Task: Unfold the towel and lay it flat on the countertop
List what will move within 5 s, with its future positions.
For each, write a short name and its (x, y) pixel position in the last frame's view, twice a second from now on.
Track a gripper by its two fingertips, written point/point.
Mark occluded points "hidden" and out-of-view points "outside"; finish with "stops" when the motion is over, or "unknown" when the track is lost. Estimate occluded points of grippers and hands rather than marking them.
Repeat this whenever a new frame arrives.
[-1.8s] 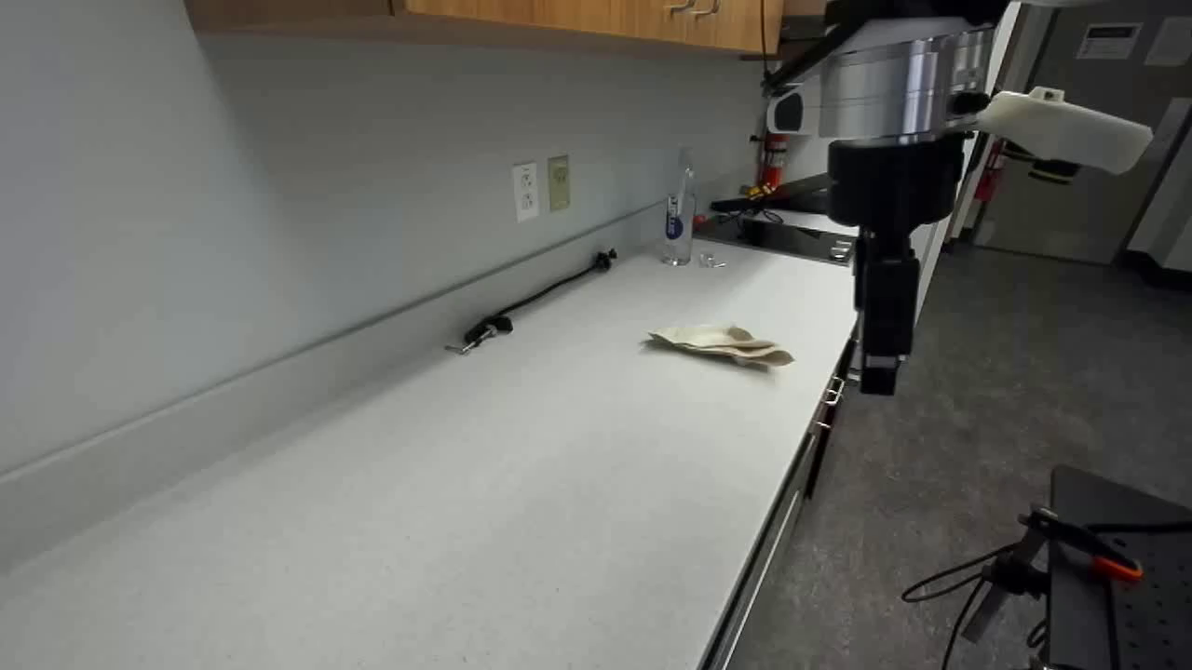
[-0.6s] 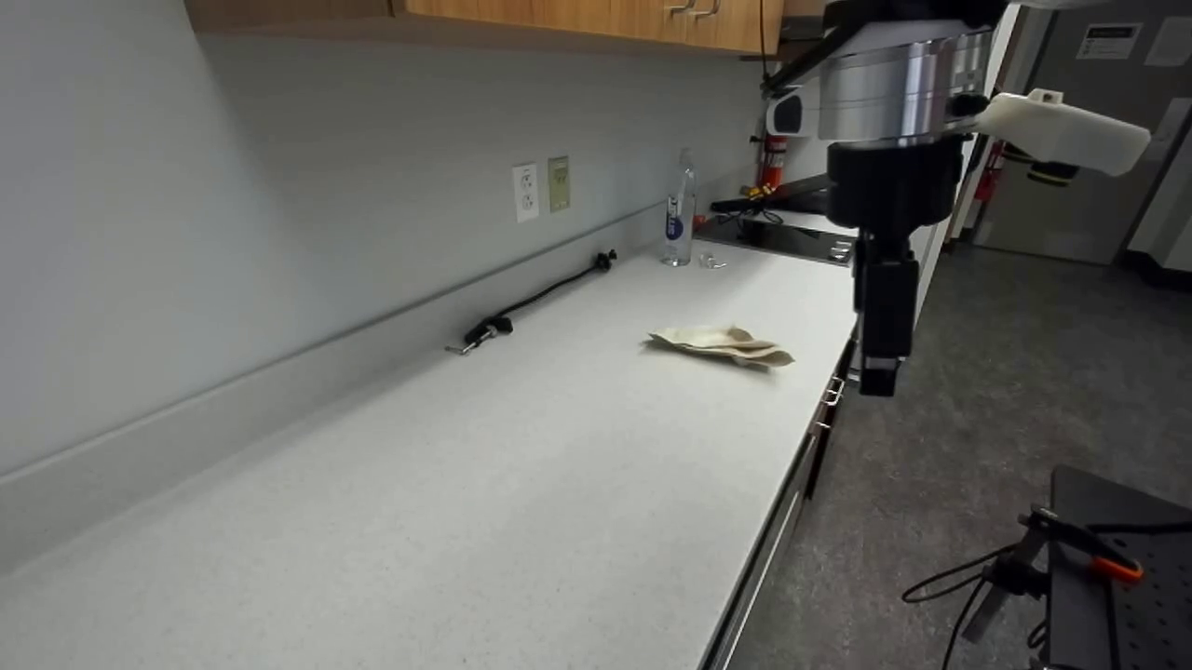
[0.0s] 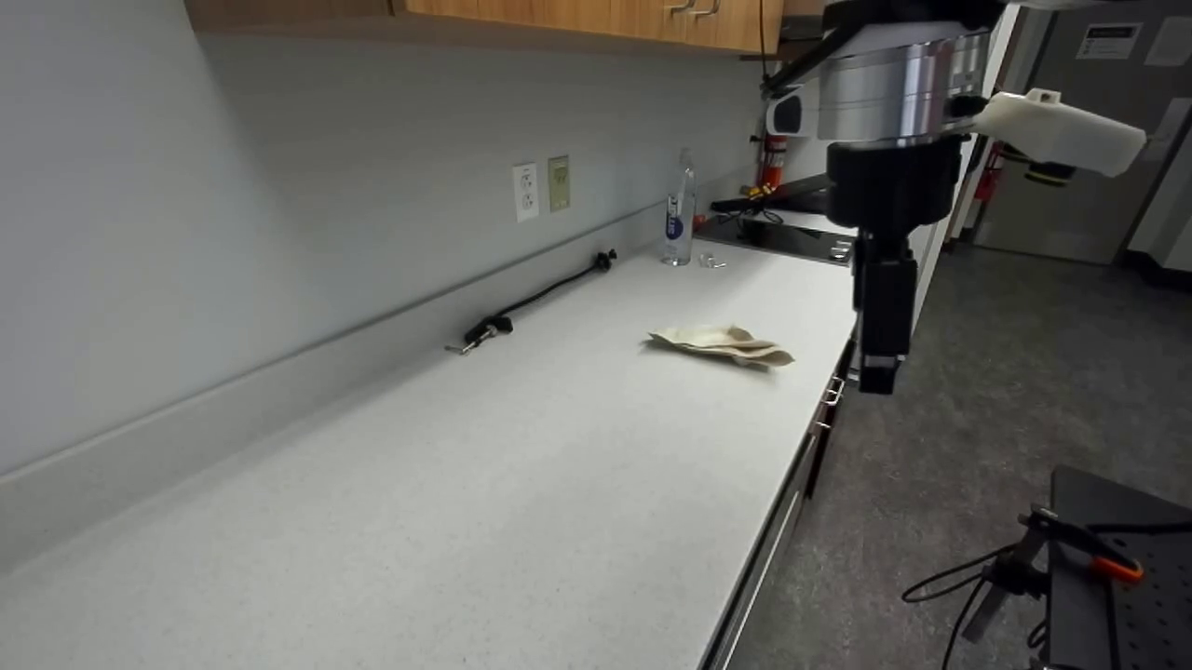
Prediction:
gripper: (868, 330)/(873, 385) (868, 311)/(866, 359) (864, 280)/(848, 315) (853, 255)/(831, 281) (852, 256)/(829, 283) (853, 265)/(827, 288) (829, 267)/(804, 282) (826, 269)/(801, 284) (803, 280)/(779, 299) stops

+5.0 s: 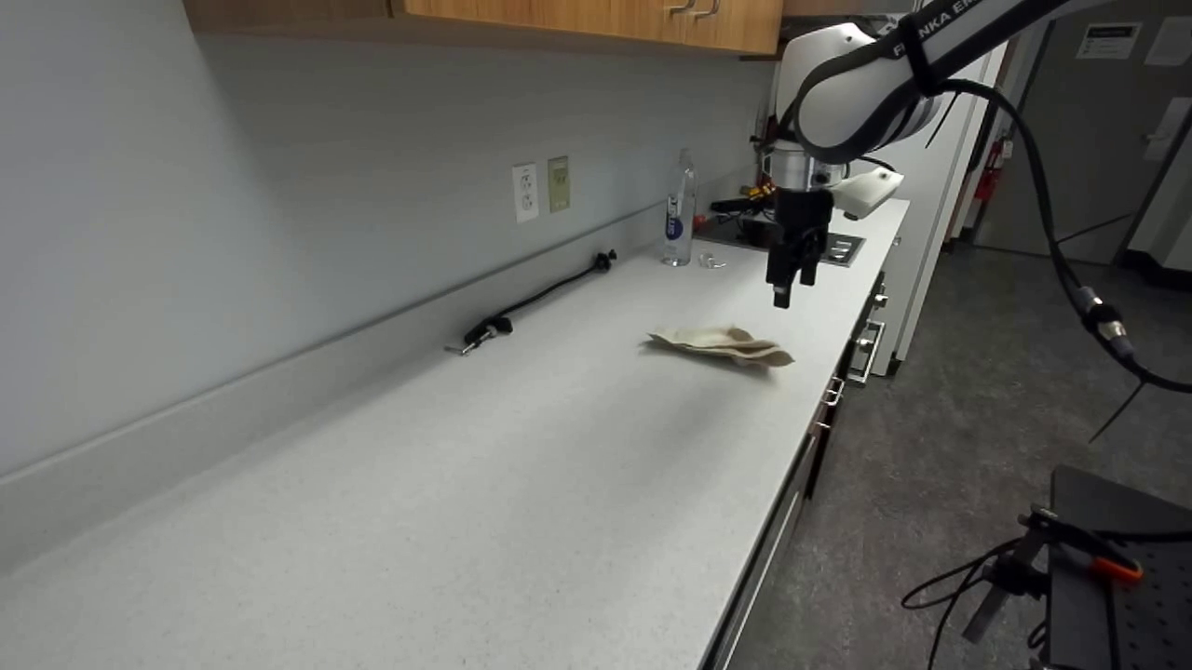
gripper: (807, 283)/(784, 305) (799, 285)/(781, 313) (783, 298)/(768, 327) (772, 304)/(756, 332) (766, 313)/(750, 342) (765, 321)/(749, 350) (765, 323)/(750, 350) (761, 321)/(749, 341) (751, 328)/(750, 330) (745, 308)/(745, 309) (743, 275)/(742, 276)

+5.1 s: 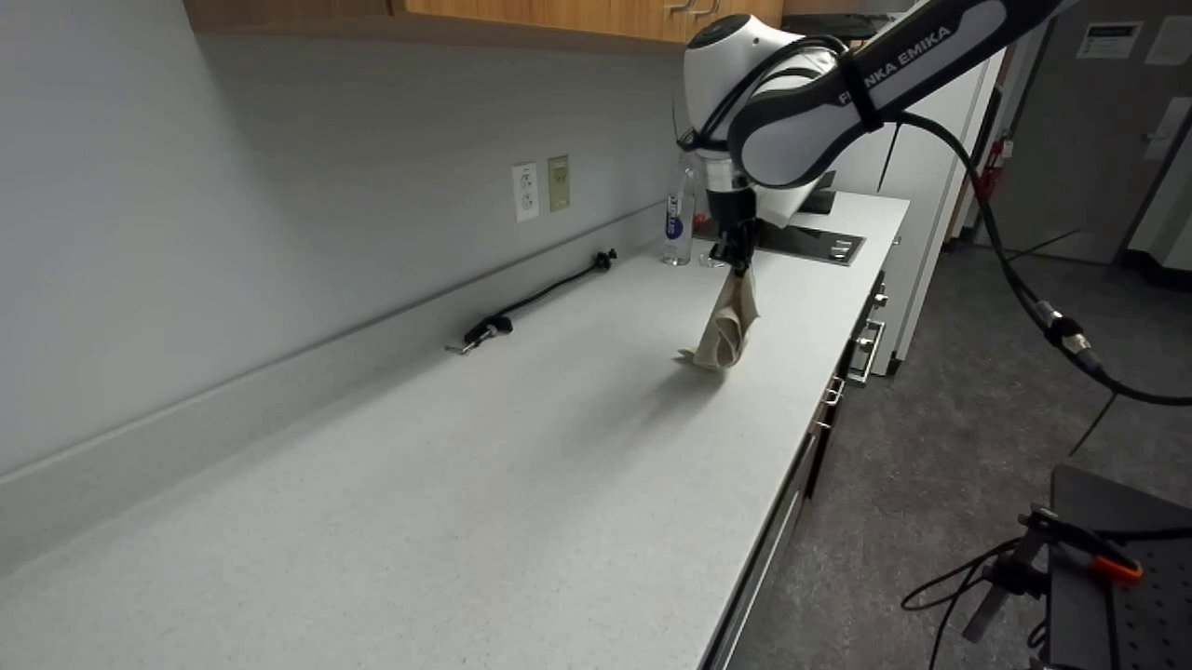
beige towel: (726, 326) (725, 350) (762, 348) (755, 364) (738, 392) (725, 397) (731, 409) (745, 416) (749, 411) stops
gripper: (744, 273)/(743, 274) (754, 267)/(753, 268) (770, 250)/(770, 251) (759, 256)/(759, 258) (737, 274)/(737, 275) (721, 273)/(721, 275) (764, 324)/(764, 325) (781, 342)/(780, 343) (777, 327)/(775, 329) (787, 317)/(770, 340) (799, 303)/(771, 340)

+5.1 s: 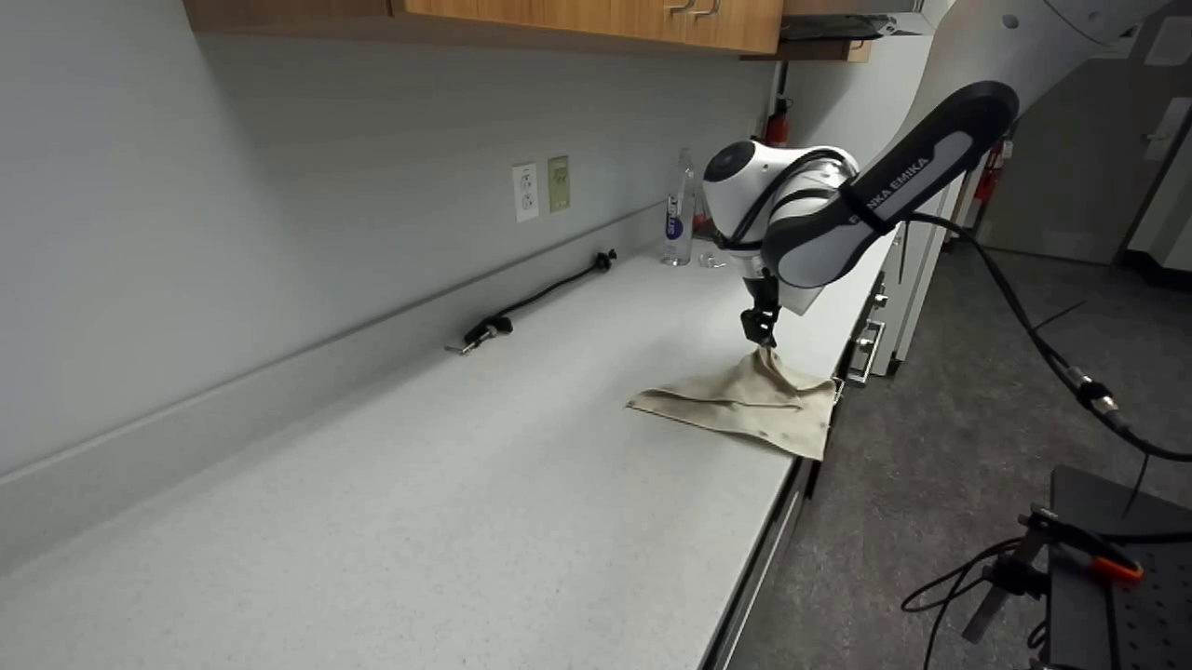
gripper: (800, 304)/(771, 341) (812, 334)/(784, 372) (820, 345)/(793, 384) (824, 337)/(796, 376) (828, 347)/(801, 386) (842, 364)/(817, 406) (841, 350)/(815, 392) (838, 349)/(811, 391) (837, 349)/(810, 391) (826, 344)/(798, 385) (811, 344)/(782, 384)

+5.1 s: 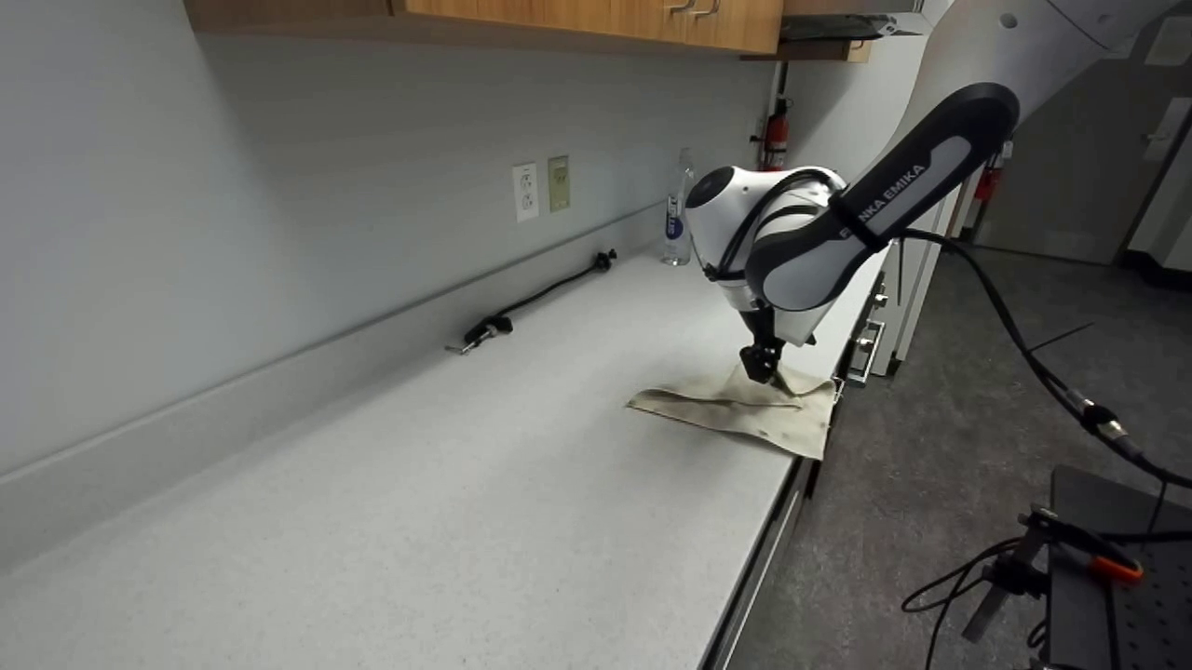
gripper: (808, 342)/(779, 383) (814, 348)/(785, 388) (817, 347)/(787, 386) (823, 344)/(791, 382) (828, 344)/(796, 382) (829, 342)/(796, 379) (829, 344)/(796, 381) (833, 349)/(801, 386) (834, 348)/(802, 385) (826, 339)/(794, 376) (826, 350)/(799, 383)

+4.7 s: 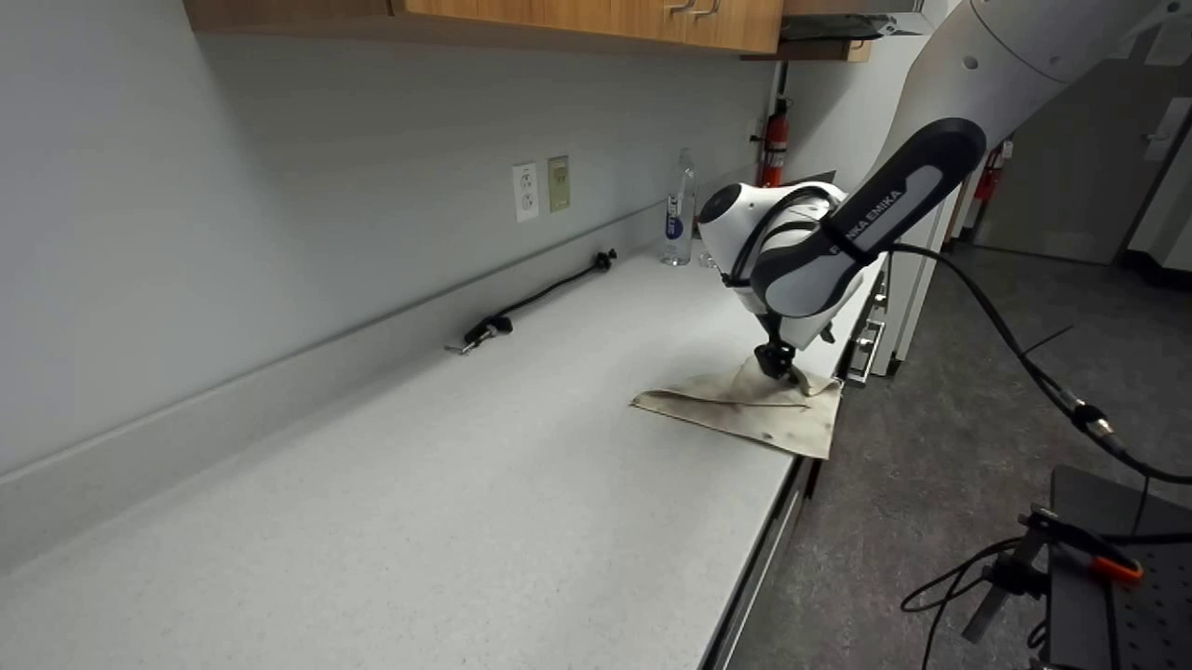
beige towel: (758, 404) (760, 404) (764, 404) (767, 400) (773, 395) stops
gripper: (827, 340)/(795, 378) (820, 360)/(802, 382) (812, 372)/(811, 373) (815, 362)/(815, 363) (828, 319)/(827, 320) (846, 307)/(824, 330) (831, 315)/(797, 352) (841, 302)/(812, 337) (853, 300)/(827, 335) (850, 316)/(823, 350) (834, 322)/(810, 354)

